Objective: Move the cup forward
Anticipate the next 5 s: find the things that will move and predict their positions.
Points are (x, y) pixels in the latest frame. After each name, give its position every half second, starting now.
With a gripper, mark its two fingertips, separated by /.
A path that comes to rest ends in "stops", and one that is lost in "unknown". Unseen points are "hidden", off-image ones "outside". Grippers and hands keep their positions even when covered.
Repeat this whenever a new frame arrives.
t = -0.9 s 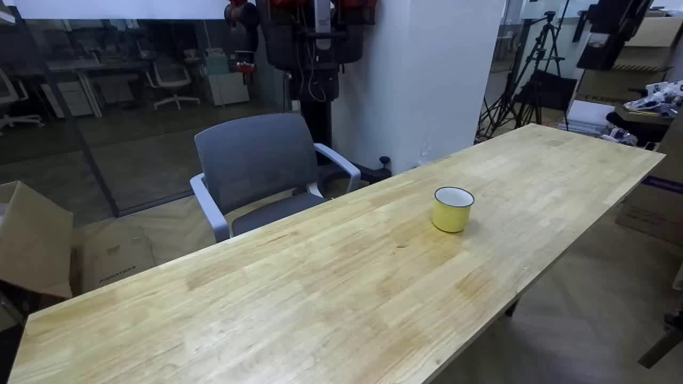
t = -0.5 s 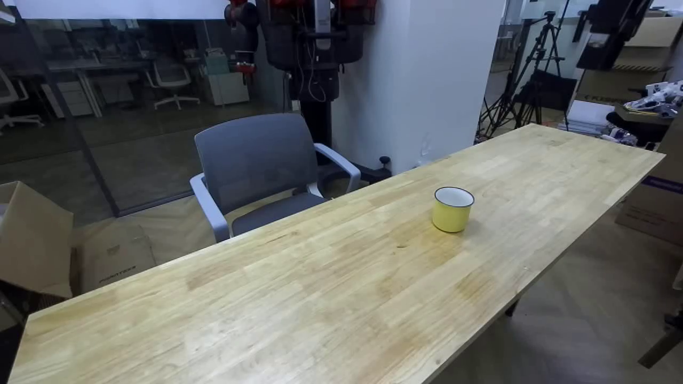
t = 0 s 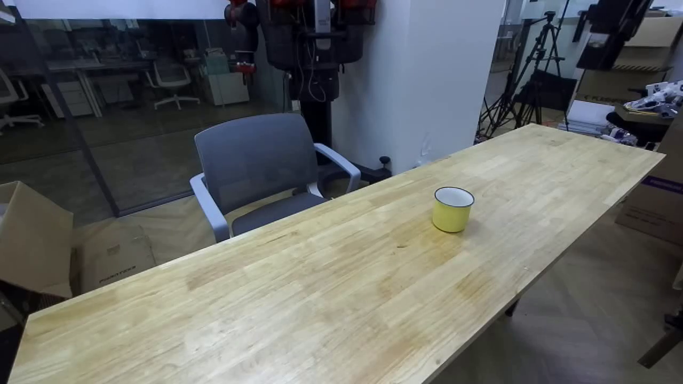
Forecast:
gripper: (600, 69)/(585, 68) (591, 69)/(575, 69) (522, 113)/(502, 123) (477, 140)/(458, 154) (475, 144)/(457, 157) (463, 173)/(445, 188) (457, 195)/(441, 210) (453, 196)/(438, 211) (451, 208)/(438, 223) (445, 216)/(439, 223) (444, 218)/(442, 220)

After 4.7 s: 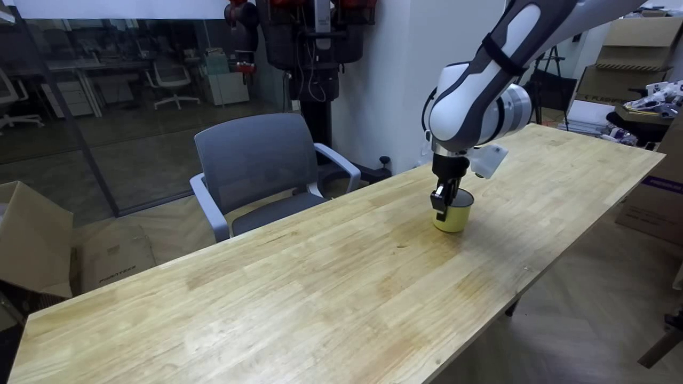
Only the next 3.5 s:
yellow cup: (452, 210) (447, 210) (443, 209) (417, 201) (398, 204) (393, 204) stops
gripper: (444, 217)/(441, 221) (444, 218)/(442, 220) (439, 218)/(437, 220) (411, 209)/(410, 210) (391, 213)/(390, 215) (387, 212)/(386, 214) (388, 209)/(384, 214) (389, 195)/(376, 208)

